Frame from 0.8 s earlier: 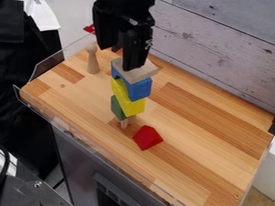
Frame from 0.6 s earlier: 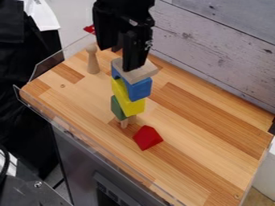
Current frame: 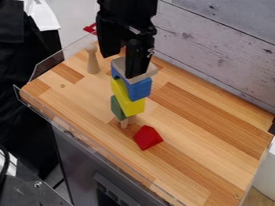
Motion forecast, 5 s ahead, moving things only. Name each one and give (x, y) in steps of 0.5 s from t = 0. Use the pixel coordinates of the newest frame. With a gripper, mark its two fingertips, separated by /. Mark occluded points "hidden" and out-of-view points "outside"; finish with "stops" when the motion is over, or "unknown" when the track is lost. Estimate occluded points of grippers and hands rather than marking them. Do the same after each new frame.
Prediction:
square wooden block with hole: (135, 68) (135, 68) (135, 68) (135, 68) (135, 68) (136, 64) (133, 44) (131, 24) (104, 4) (75, 27) (74, 57)
black robot gripper: (111, 54)/(135, 75) (111, 57)/(135, 78) (110, 56)/(133, 78) (109, 57)/(132, 78) (110, 61)/(133, 83) (112, 59)/(132, 79) (109, 41)/(130, 58) (105, 24)/(128, 38) (79, 8)/(105, 16) (52, 30)/(78, 37) (53, 59)/(77, 68)

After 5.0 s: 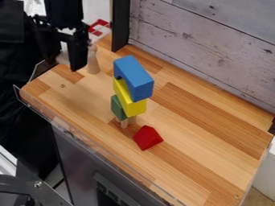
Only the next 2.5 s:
square wooden block with hole: (74, 57) (76, 81) (80, 89) (83, 98) (85, 103) (85, 103)
black robot gripper: (53, 59)/(77, 68) (55, 81)/(79, 91) (58, 82)/(83, 92) (61, 83)/(87, 94) (67, 69)/(94, 80) (77, 29)/(106, 42)

